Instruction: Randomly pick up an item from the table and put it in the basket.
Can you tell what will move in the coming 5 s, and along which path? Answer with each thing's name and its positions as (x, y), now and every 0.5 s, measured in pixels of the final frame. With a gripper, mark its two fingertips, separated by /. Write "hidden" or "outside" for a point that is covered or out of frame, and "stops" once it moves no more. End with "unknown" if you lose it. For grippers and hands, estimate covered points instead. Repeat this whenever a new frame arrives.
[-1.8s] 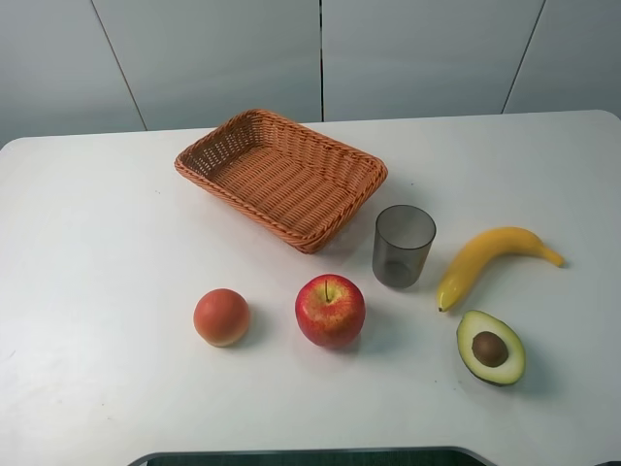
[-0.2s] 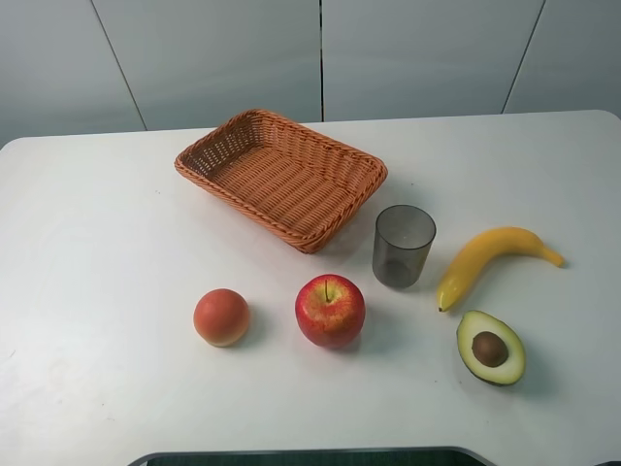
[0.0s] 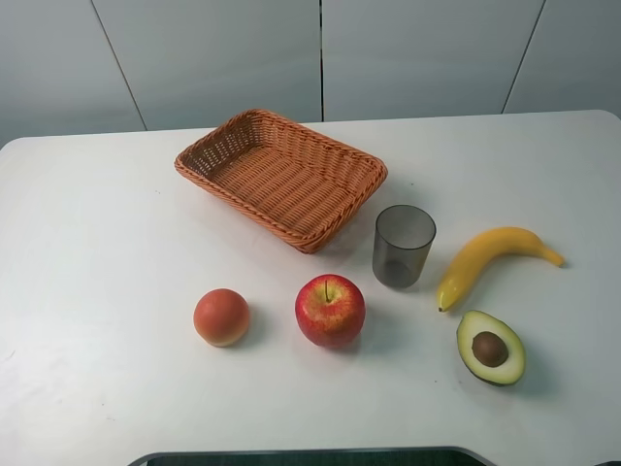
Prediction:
black robot gripper: outside outside outside outside (466, 269)/(505, 170) (362, 308)/(373, 228) (321, 334)/(329, 260) (317, 336)/(325, 266) (315, 338)/(323, 272) (320, 340)/(327, 278) (324, 347)/(331, 287)

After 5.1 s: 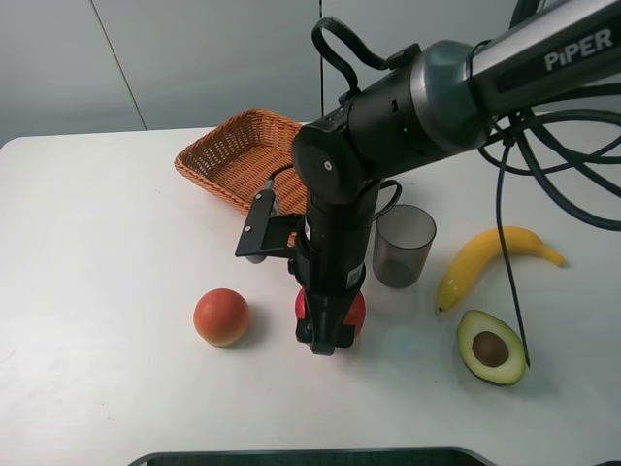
red apple: (330, 311) (330, 311) (330, 311) (323, 278) (292, 181) (273, 105) (295, 147) (296, 169) (260, 156) (243, 152) (239, 151)
black robot gripper: (325, 349)/(332, 289) (326, 344)/(332, 293) (326, 344)/(332, 293) (314, 313)/(327, 262) (265, 210)/(307, 169) (238, 125)/(294, 96) (266, 161)/(315, 138) (270, 184)/(316, 161) (265, 174)/(318, 145) (291, 166)/(357, 139) outside

